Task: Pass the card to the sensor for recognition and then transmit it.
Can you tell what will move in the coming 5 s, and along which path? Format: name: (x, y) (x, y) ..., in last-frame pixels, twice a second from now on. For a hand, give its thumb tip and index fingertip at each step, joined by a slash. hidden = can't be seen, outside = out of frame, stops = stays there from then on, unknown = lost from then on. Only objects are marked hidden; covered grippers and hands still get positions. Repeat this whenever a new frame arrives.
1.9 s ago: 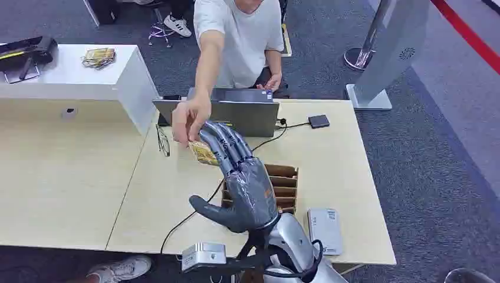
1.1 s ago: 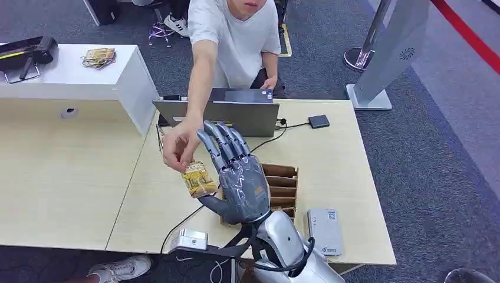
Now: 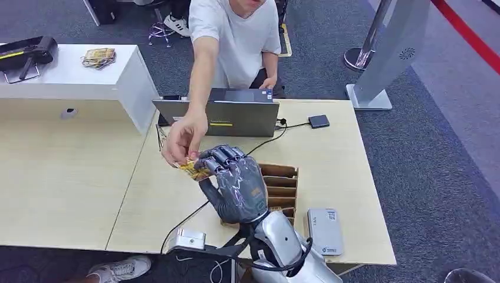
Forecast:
yellow card: (196, 170) (195, 175) (191, 188) (198, 194) (223, 199) (250, 210) (262, 210) (278, 210) (293, 211) (309, 208) (324, 210)
robot hand: (202, 180)/(196, 166) (202, 177)/(196, 170) (198, 187)/(193, 180) (211, 191)/(206, 183) (235, 195)/(232, 186) (261, 208)/(259, 200) (273, 207)/(273, 200) (289, 209)/(289, 201) (302, 211)/(302, 203) (319, 208)/(320, 201) (333, 211)/(334, 203)
human hand on the left: (192, 158)/(183, 163) (228, 91)/(205, 108) (245, 76)/(240, 84) (242, 88)/(236, 96) (245, 88)/(237, 95) stops
human hand on the right: (262, 85)/(258, 89) (261, 86)/(257, 88) (262, 80)/(254, 84) (265, 73)/(257, 74) (268, 73)/(259, 74) (266, 74)/(258, 75) (259, 77)/(252, 77) stops

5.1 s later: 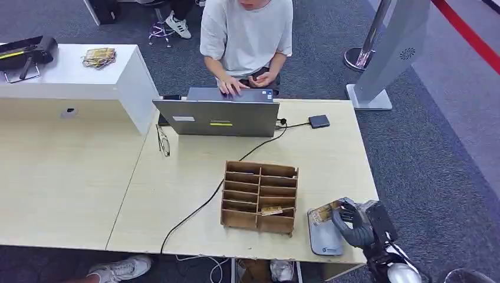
yellow card: (327, 211) (334, 213) (332, 216) (328, 219) (328, 220) (328, 220) (325, 220) (323, 218) (323, 212) (328, 204) (337, 192)
robot hand: (335, 212)/(337, 203) (343, 212)/(344, 203) (340, 214)/(340, 206) (336, 217)/(336, 208) (336, 217)/(336, 208) (335, 217)/(335, 208) (332, 215)/(332, 206) (330, 214)/(329, 204) (330, 210)/(328, 202) (334, 205)/(333, 197) (342, 195)/(343, 186)
human hand on the left: (248, 87)/(241, 95) (247, 87)/(238, 95) (245, 88)/(234, 95) (245, 88)/(233, 94) (245, 88)/(234, 94) (244, 86)/(236, 92) (243, 77)/(238, 83) (243, 62)/(242, 66) (249, 20)/(255, 18) (260, 54)/(265, 52) (264, 70)/(263, 75)

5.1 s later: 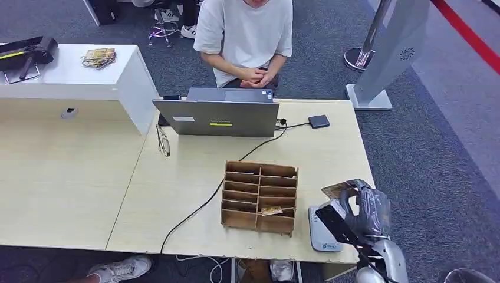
yellow card: (338, 190) (341, 181) (338, 173) (318, 163) (294, 155) (274, 142) (266, 133) (259, 124) (276, 95) (312, 44) (304, 51)
robot hand: (344, 192)/(345, 184) (347, 184)/(349, 175) (344, 175)/(345, 167) (327, 165)/(327, 157) (301, 157)/(301, 149) (280, 144)/(281, 135) (271, 134)/(275, 124) (260, 129)/(273, 107) (246, 141)/(280, 91) (238, 152)/(279, 97) (242, 162)/(273, 108)
human hand on the left: (264, 72)/(263, 77) (259, 76)/(260, 78) (265, 83)/(276, 71) (278, 105)/(291, 80) (275, 128)/(288, 101) (261, 140)/(273, 114) (258, 140)/(265, 122) (253, 139)/(256, 127) (271, 109)/(273, 95) (312, 59)/(317, 41) (292, 40)/(298, 30)
human hand on the right: (253, 81)/(241, 84) (253, 83)/(238, 82) (259, 75)/(257, 73) (276, 63)/(296, 60) (284, 75)/(294, 77) (296, 75)/(275, 82) (297, 76)/(275, 84) (297, 76)/(275, 85) (295, 74)/(273, 84) (294, 70)/(272, 82) (298, 63)/(283, 75)

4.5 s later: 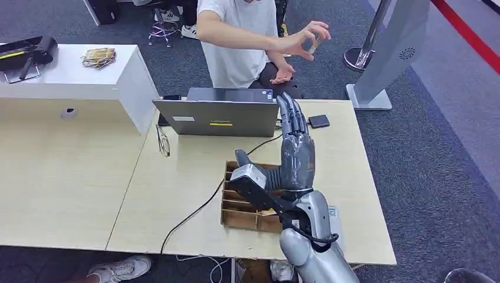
yellow card: (312, 44) (304, 51) (295, 58) (289, 64) (280, 70) (266, 78) (259, 85) stops
robot hand: (238, 152)/(279, 97) (242, 162)/(273, 108) (246, 172)/(268, 120) (249, 177)/(267, 127) (254, 181)/(269, 132) (260, 181)/(276, 134) (263, 184)/(277, 138) (266, 185)/(280, 140) (267, 188)/(280, 143) stops
human hand on the left: (312, 59)/(317, 41) (292, 40)/(298, 30) (273, 21)/(279, 19) (264, 17)/(271, 18) (262, 30)/(270, 30) (252, 38)/(259, 39) (239, 41)/(246, 43) (236, 49)/(242, 53) (245, 85)/(233, 94) stops
human hand on the right: (294, 70)/(272, 82) (298, 63)/(283, 75) (303, 56)/(294, 68) (302, 57)/(294, 69) (295, 64)/(281, 77) (282, 74)/(262, 85) (271, 84)/(252, 88) (264, 87)/(246, 88) stops

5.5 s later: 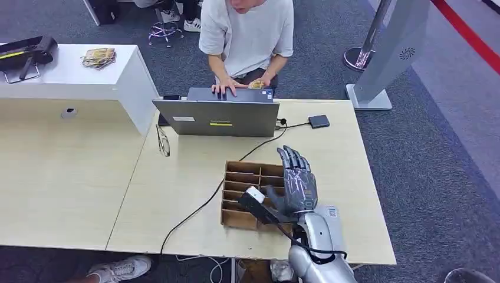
robot hand: (269, 187)/(278, 149) (270, 184)/(275, 157) (271, 183)/(274, 162) (272, 182)/(274, 166) (272, 182)/(276, 167) (273, 181)/(277, 167) (273, 182)/(276, 167) (273, 182)/(276, 168) (273, 183)/(277, 169) (273, 184)/(276, 170) (275, 178)/(276, 170)
human hand on the left: (248, 86)/(236, 95) (248, 86)/(235, 95) (247, 85)/(236, 94) (247, 84)/(240, 92) (247, 84)/(238, 92) (247, 85)/(237, 93) (247, 85)/(237, 94) (245, 86)/(232, 96) (245, 86)/(232, 96) (245, 86)/(231, 97) (250, 76)/(239, 84)

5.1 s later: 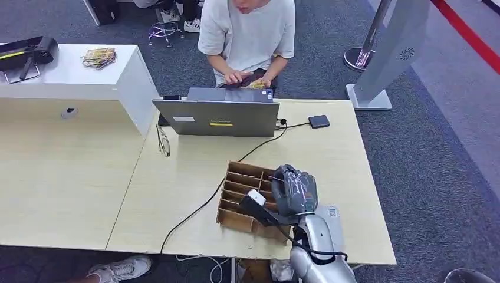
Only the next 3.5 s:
yellow card: (258, 85) hidden (259, 84) (267, 83) (274, 82) (280, 82) (281, 85) (276, 87)
yellow card: (281, 180) (286, 167) (305, 156) (293, 148) (280, 140) (264, 134) (230, 139) (203, 149)
robot hand: (276, 176)/(277, 170) (277, 168)/(277, 162) (300, 170)/(302, 160) (289, 159)/(290, 150) (277, 148)/(278, 141) (261, 140)/(261, 133) (229, 144)/(229, 134) (202, 160)/(202, 140)
human hand on the left: (252, 73)/(241, 81) (264, 73)/(262, 82) (252, 66)/(259, 64) (248, 69)/(259, 88) (245, 72)/(259, 112) (240, 86)/(257, 133) (219, 134)/(238, 142) (183, 144)/(197, 149)
human hand on the right: (265, 83)/(249, 87) (264, 81)/(251, 86) (266, 82)/(246, 88) (276, 80)/(257, 88) (286, 79)/(268, 89) (294, 78)/(277, 91) (295, 82)/(279, 93) (290, 84)/(276, 94)

